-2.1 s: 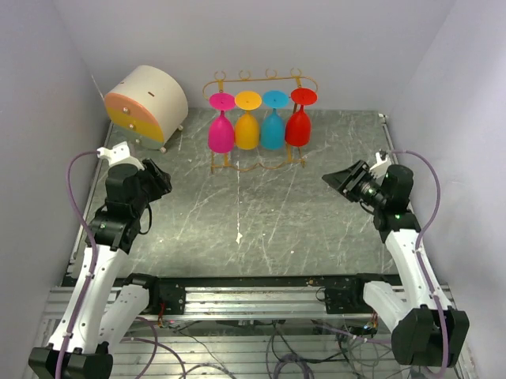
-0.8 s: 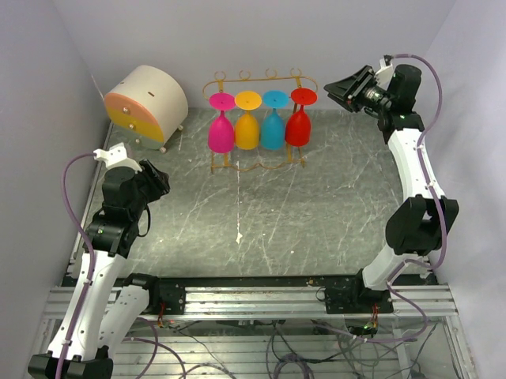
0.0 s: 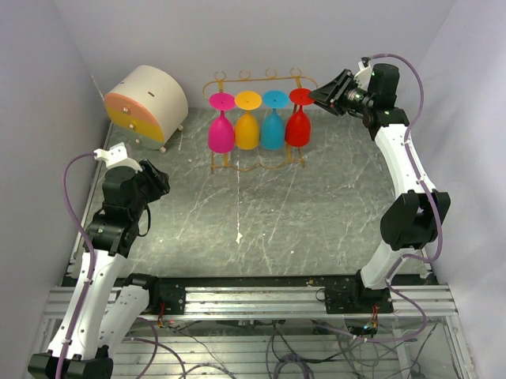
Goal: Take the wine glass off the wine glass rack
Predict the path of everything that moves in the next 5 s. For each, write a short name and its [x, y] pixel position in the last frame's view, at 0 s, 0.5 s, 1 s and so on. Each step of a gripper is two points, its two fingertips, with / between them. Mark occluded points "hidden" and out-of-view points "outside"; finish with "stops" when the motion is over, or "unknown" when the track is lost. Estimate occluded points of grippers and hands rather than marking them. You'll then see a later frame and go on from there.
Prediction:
red wine glass: [299, 120] [303, 115] [304, 116] [304, 115] [314, 116] [302, 137] [270, 167] [259, 164] [236, 167] [231, 173] [231, 183]
robot's left gripper: [152, 179]/[165, 174] [152, 180]/[166, 174] [152, 180]/[166, 174] [153, 179]/[166, 174] [156, 177]/[170, 172] [182, 162]/[194, 160] [195, 185]/[202, 180] [203, 201]/[207, 191] [205, 201]/[208, 190] [208, 200]/[209, 195] [210, 199]/[210, 199]
robot's right gripper: [309, 95]/[313, 100] [311, 95]/[311, 96] [315, 98]/[316, 99] [316, 100]/[316, 100] [324, 102]/[325, 103] [288, 140]/[289, 140] [249, 198]/[250, 197] [238, 203]/[239, 202] [219, 207]/[220, 206] [213, 210]/[214, 209] [225, 219]/[231, 209]

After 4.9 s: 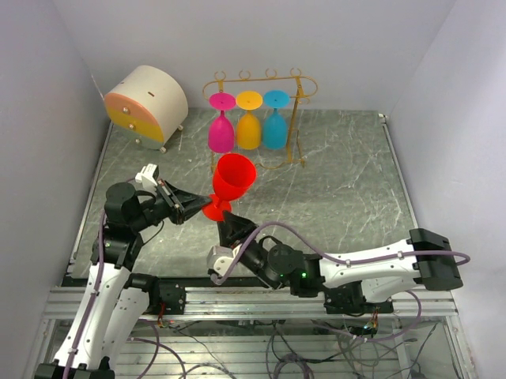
red wine glass: [231, 182] [232, 188] [235, 194] [236, 197] [235, 194] [236, 192] [255, 183] [264, 203] [270, 213] stops
robot's left gripper: [210, 199]/[210, 199] [210, 196]/[210, 196] [210, 197]/[210, 197] [209, 198]/[209, 198] [208, 194]/[208, 194] [208, 193]/[208, 193] [195, 183]/[200, 180] [181, 180]/[187, 178] [175, 182]/[181, 180] stops
robot's right gripper: [218, 219]/[222, 211] [258, 213]/[272, 199] [274, 167]/[289, 159] [257, 167]/[266, 160] [256, 180]/[264, 172] [253, 182]/[256, 179] [272, 175]/[273, 174] [279, 192]/[280, 192] [283, 203]/[284, 202] [279, 203]/[287, 199] [288, 128]/[304, 127]

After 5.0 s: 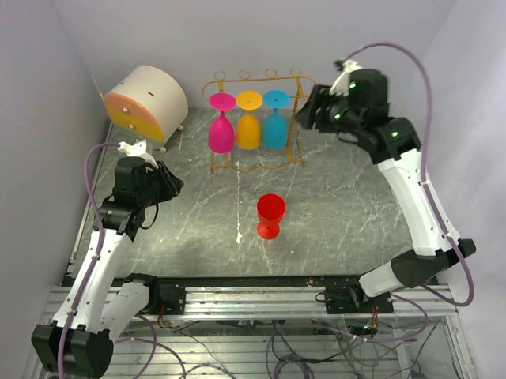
robot's right gripper: [296, 117]/[312, 118] [299, 108]/[304, 113] [278, 106]/[285, 112] [285, 103]/[290, 110] [284, 99]/[288, 105] [283, 100]/[287, 107] [280, 101]/[285, 107] [283, 100]/[286, 104] [285, 98]/[286, 100] [286, 100]/[287, 101] [287, 102]/[288, 103]

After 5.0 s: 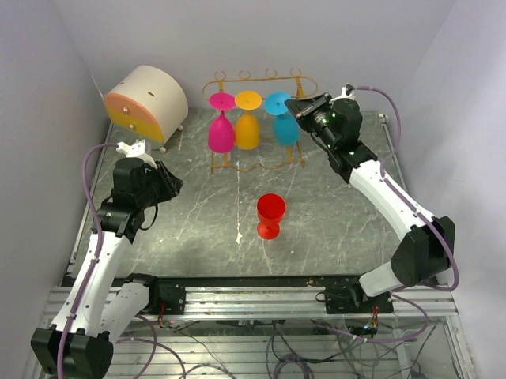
blue wine glass: [283, 120] [297, 121] [279, 147] [256, 157] [252, 155] [237, 168] [228, 174] [223, 180] [232, 181] [239, 187] [241, 189]
robot's left gripper: [175, 183]/[181, 181] [177, 185]/[187, 182] [191, 177]/[205, 169] [206, 187]/[209, 172] [208, 193]/[209, 178] [210, 195]/[210, 182] [211, 191]/[211, 191] [211, 188]/[211, 188] stops
robot's right gripper: [287, 102]/[288, 102] [298, 108]/[299, 109] [266, 161]/[267, 160] [231, 203]/[232, 202] [227, 194]/[228, 193] [215, 209]/[216, 208] [217, 211]/[218, 208] [250, 222]/[259, 209] [285, 164]/[289, 162] [271, 147]/[282, 139] [260, 168]/[269, 159]

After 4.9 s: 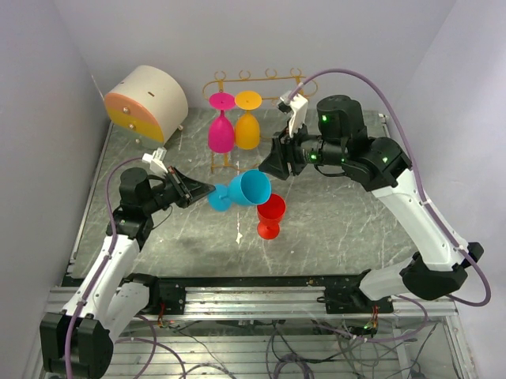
blue wine glass: [241, 189] [241, 189] [236, 188] [219, 203] [229, 207] [234, 209] stops
robot's left gripper: [214, 187]/[214, 187] [213, 186]/[213, 186] [201, 186]/[204, 183] [161, 191]/[166, 187] [161, 196]/[166, 193] [162, 197]/[168, 194] [163, 197]/[169, 194] [162, 193]/[167, 191] stops
robot's right gripper: [260, 167]/[268, 158] [260, 176]/[267, 168] [252, 178]/[253, 177] [231, 190]/[231, 189] [238, 195]/[239, 194] [243, 200]/[248, 195] [245, 158]/[260, 150] [271, 101]/[279, 104] [261, 97]/[268, 100] [257, 100]/[264, 102] [255, 99]/[262, 101]

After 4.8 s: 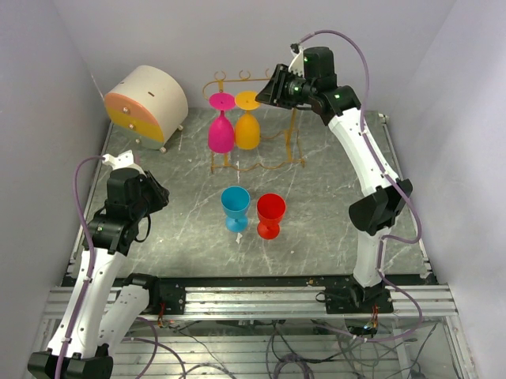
yellow wine glass: [247, 122] [249, 119] [251, 116] [254, 111] [254, 110] [252, 115] [264, 128] [274, 144] [260, 154] [245, 151] [253, 152]
robot's left gripper: [161, 193]/[166, 191] [161, 193]/[166, 191] [161, 193]/[166, 191] [160, 193]/[166, 191] [160, 193]/[166, 191] [160, 193]/[166, 191] [163, 194]/[171, 190] [184, 174]/[195, 168] [207, 177]/[210, 167] [210, 186]/[211, 174] [211, 190]/[212, 178]
robot's right gripper: [257, 99]/[264, 101] [254, 100]/[258, 101] [255, 98]/[257, 98] [258, 97]/[258, 97] [256, 95]/[257, 95] [254, 100]/[255, 100] [257, 114]/[257, 114] [269, 158]/[270, 157] [248, 175]/[249, 174] [220, 193]/[221, 192] [231, 192]/[232, 191]

